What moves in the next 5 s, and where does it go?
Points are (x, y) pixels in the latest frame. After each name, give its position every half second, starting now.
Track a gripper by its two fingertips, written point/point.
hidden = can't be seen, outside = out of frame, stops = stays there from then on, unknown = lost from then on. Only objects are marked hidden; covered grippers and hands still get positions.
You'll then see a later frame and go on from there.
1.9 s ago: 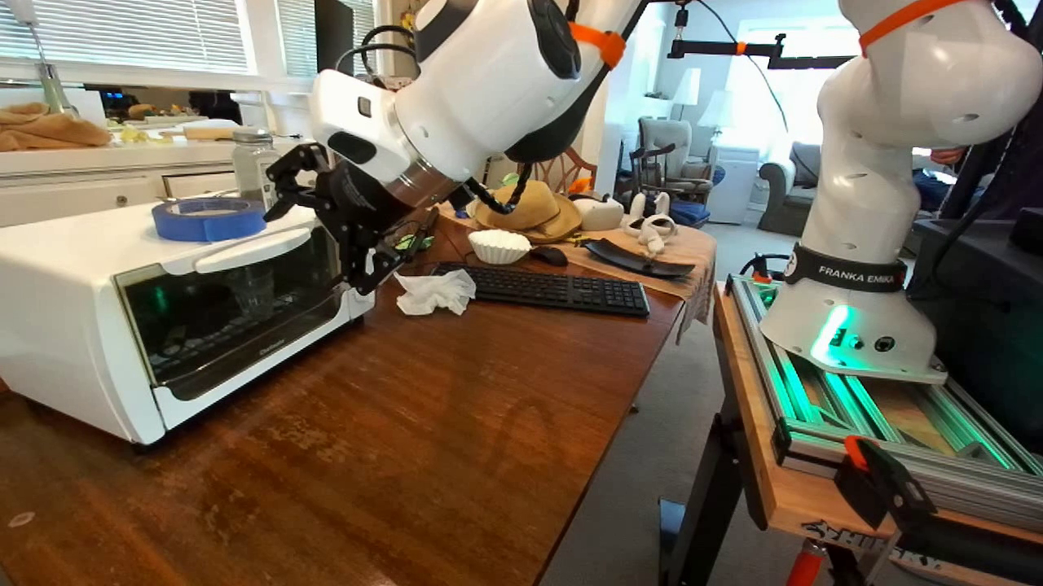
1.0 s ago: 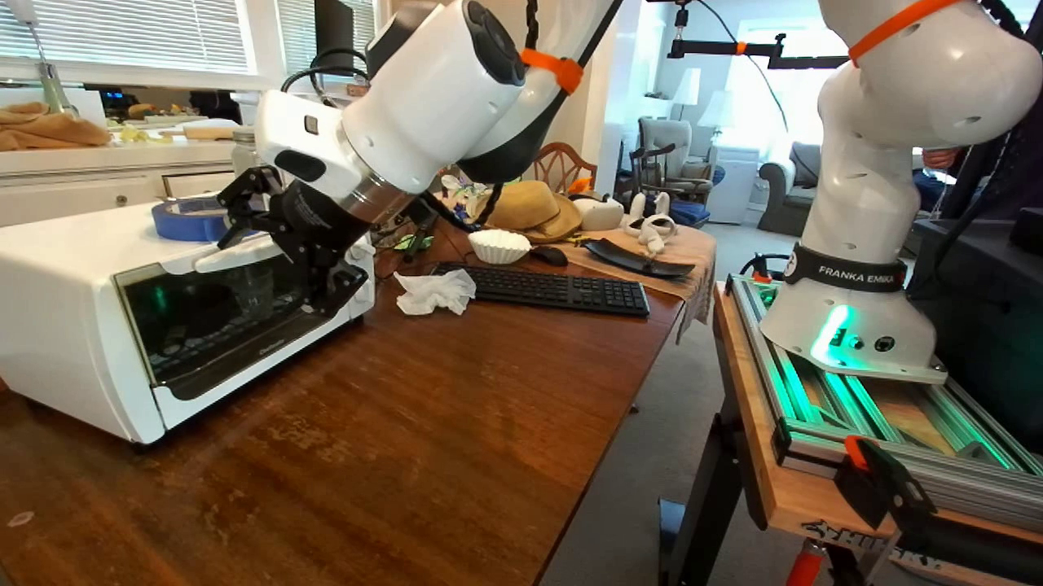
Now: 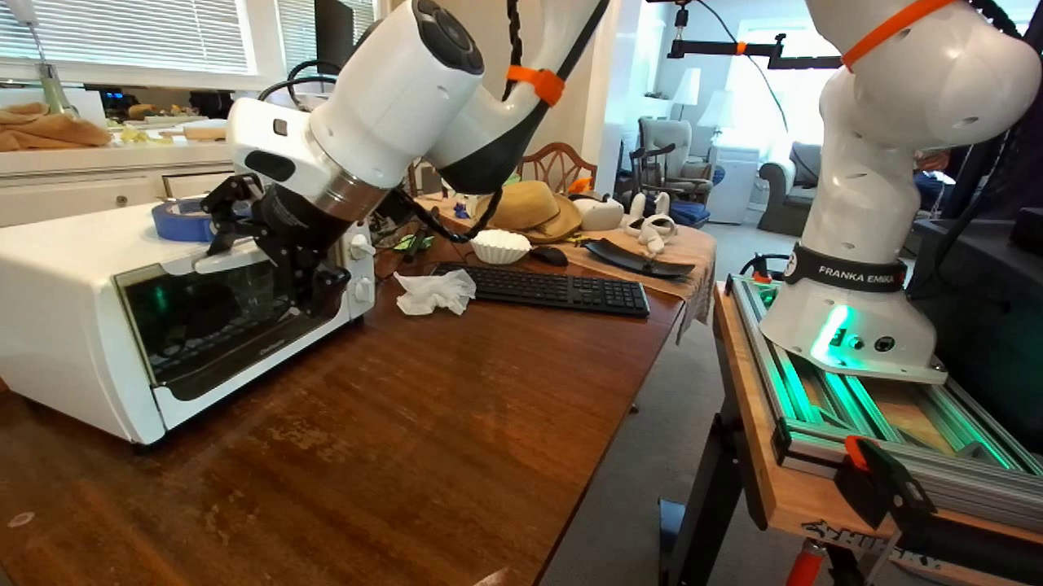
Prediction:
glass toaster oven door with white handle: (240, 309) (247, 315) (255, 320) (266, 326) (298, 356) (315, 387) stops
gripper: (215, 257)/(275, 314) (225, 262)/(291, 313) (256, 286)/(325, 332) (270, 298)/(338, 343) (331, 355)/(400, 394) (398, 457)/(469, 480) (369, 430)/(444, 458) (331, 296)/(402, 341) (316, 257)/(395, 300) (305, 295)/(391, 316) (299, 291)/(386, 311)

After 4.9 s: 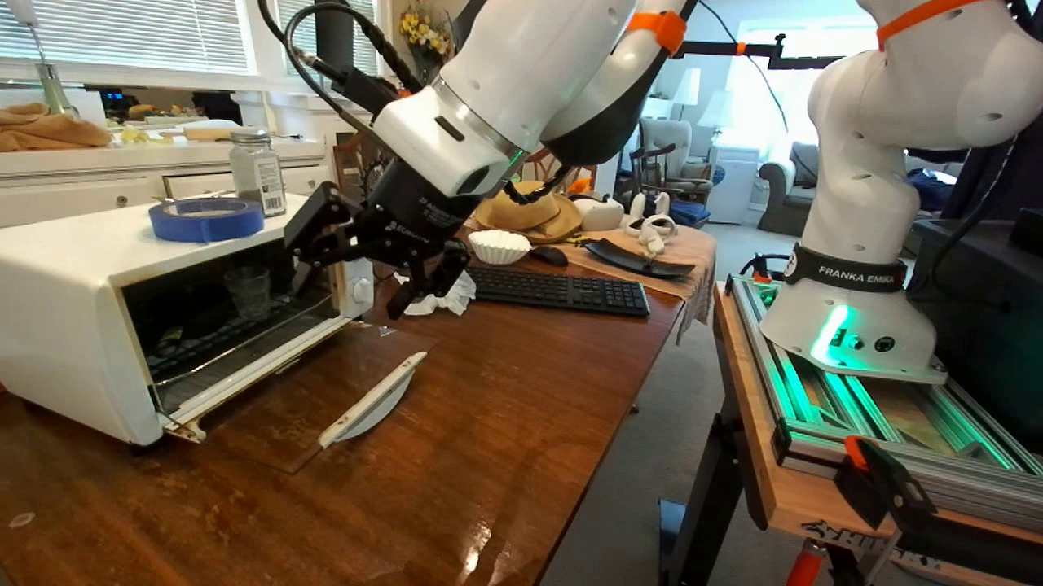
gripper: (299, 292)/(386, 312) (313, 296)/(391, 299) (329, 284)/(390, 265) (313, 296)/(378, 280) (329, 322)/(393, 313) (299, 324)/(367, 314) (287, 296)/(356, 290) (251, 299)/(324, 290) (235, 319)/(307, 303) (240, 316)/(309, 301) (236, 299)/(304, 288)

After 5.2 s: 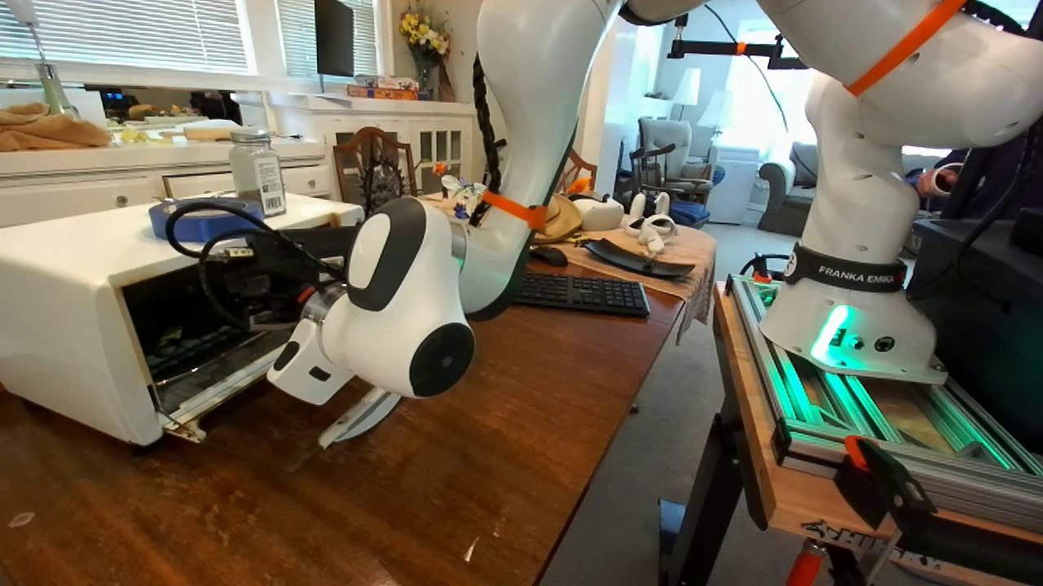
clear plastic cup: (249, 293) (249, 293) (249, 293) (249, 293) (249, 293) (255, 292) (279, 300) (349, 324) (385, 342) stops
gripper: (235, 299)/(303, 288) (230, 299)/(300, 288) (223, 280)/(293, 273) (230, 276)/(284, 270) (241, 277)/(278, 273) (226, 274)/(265, 269) (244, 285)/(282, 278) (313, 255)/(345, 247) (366, 277)/(395, 268) (345, 289)/(396, 280) (315, 280)/(381, 282)

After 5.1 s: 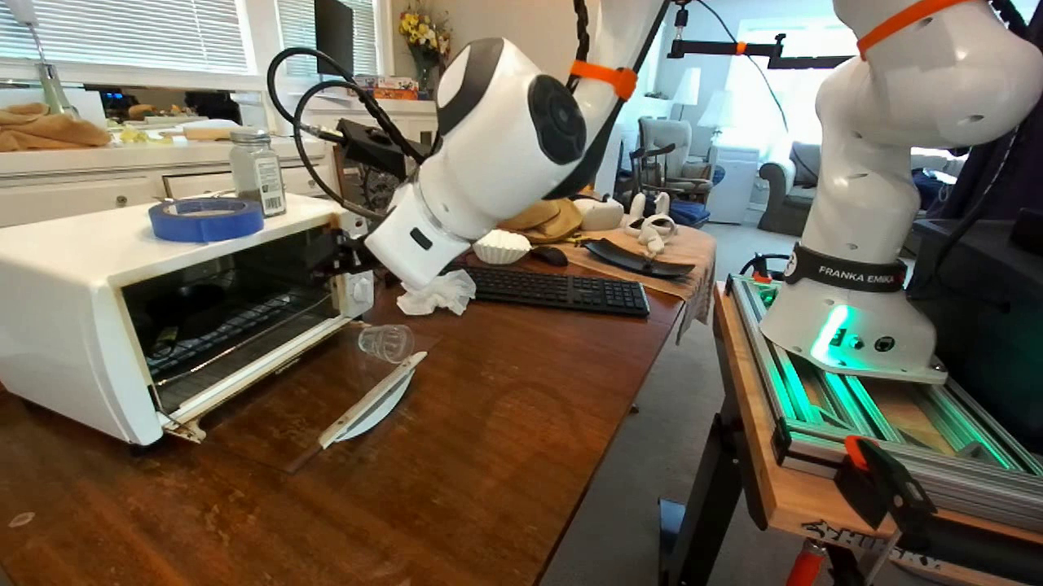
clear plastic cup: (385, 342) (385, 342) (385, 342) (385, 342) (385, 342) (385, 342) (385, 341) (387, 339) (385, 329) (394, 308) (428, 297)
gripper: (317, 279)/(382, 281) (340, 298)/(401, 292) (339, 315)/(394, 294) (353, 324)/(397, 294) (377, 332)/(422, 301) (377, 341)/(426, 312) (371, 347)/(424, 319) (383, 355)/(417, 337) (374, 344)/(410, 329) (381, 321)/(419, 313) (413, 308)/(449, 307)

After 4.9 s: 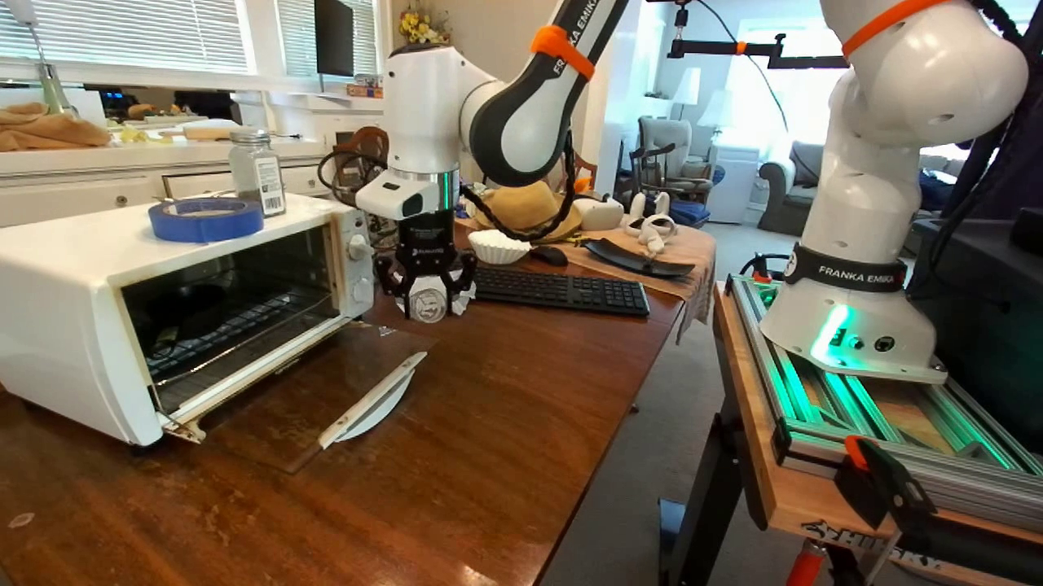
clear plastic cup: (427, 301) (430, 286) (430, 265) (434, 238) (417, 201) (395, 162) (376, 138) (361, 136) (346, 135) (329, 136) (319, 153)
gripper: (410, 315)/(446, 312) (414, 290)/(446, 297) (416, 268)/(441, 281) (426, 236)/(440, 253) (427, 193)/(429, 212) (385, 137)/(378, 158) (376, 124)/(363, 142) (372, 127)/(359, 144) (329, 106)/(309, 114) (317, 110)/(296, 114) (308, 135)/(289, 138)

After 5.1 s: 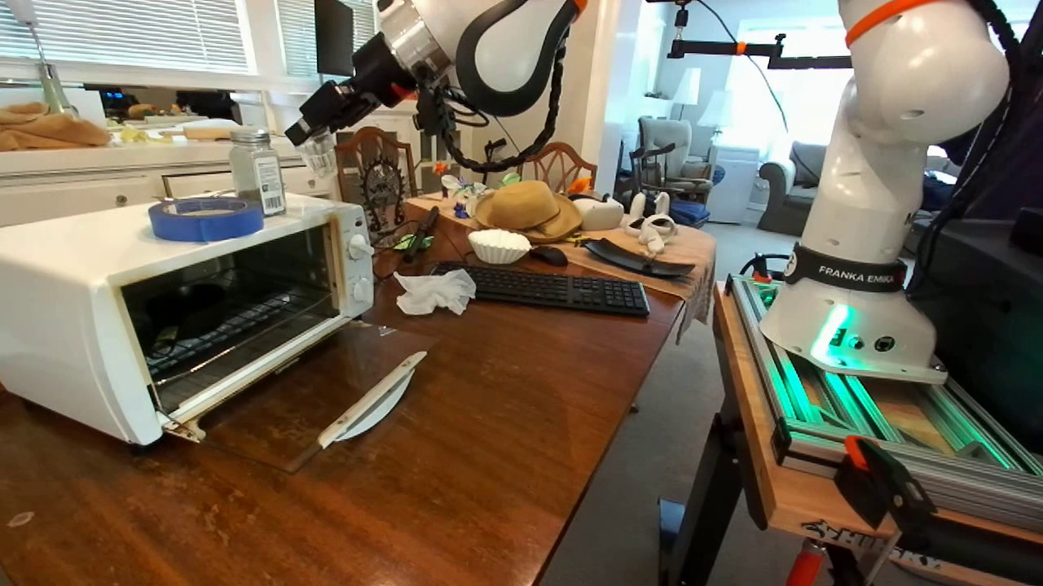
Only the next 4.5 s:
clear plastic cup: (318, 156) (339, 156) (336, 155) (332, 161) (315, 156) (294, 147) (265, 145) (250, 147) stops
gripper: (311, 138)/(292, 141) (337, 144)/(319, 144) (333, 142)/(315, 138) (331, 152)/(311, 146) (327, 163)/(307, 156) (298, 142)/(276, 133) (262, 145)/(237, 135) (255, 149)/(230, 142) (252, 148)/(227, 141) (256, 140)/(230, 132)

